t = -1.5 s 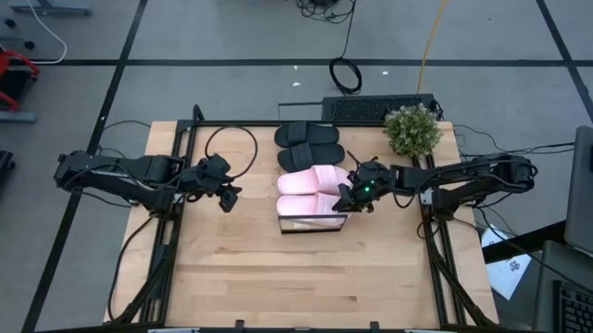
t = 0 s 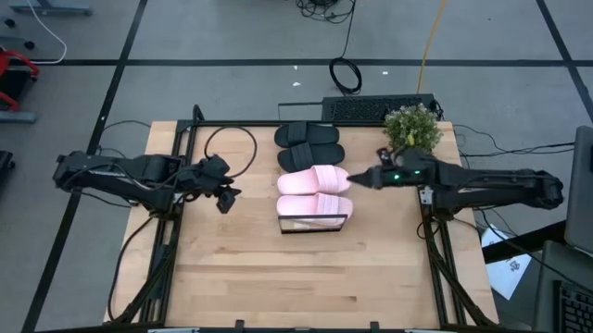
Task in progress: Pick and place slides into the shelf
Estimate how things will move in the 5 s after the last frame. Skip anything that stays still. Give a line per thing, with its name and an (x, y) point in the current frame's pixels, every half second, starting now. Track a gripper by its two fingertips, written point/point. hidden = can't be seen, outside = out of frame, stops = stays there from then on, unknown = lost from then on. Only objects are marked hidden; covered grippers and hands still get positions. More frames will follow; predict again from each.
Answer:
robot's left gripper: (235, 182)/(242, 191) (224, 166)/(226, 175) (195, 168)/(191, 179) (201, 175)/(196, 187) (214, 182)/(208, 195) (223, 187)/(220, 200) (226, 187)/(226, 199) (234, 194)/(232, 206) (234, 194)/(232, 206) (235, 194)/(234, 206) (234, 188)/(234, 200)
robot's right gripper: (347, 179)/(348, 180) (377, 163)/(375, 158) (390, 175)/(388, 170) (396, 184)/(393, 178) (392, 205)/(387, 199) (380, 205)/(377, 199) (378, 201)/(376, 195) (377, 201)/(375, 195) (374, 204)/(372, 198) (371, 195)/(371, 189) (371, 195)/(370, 190)

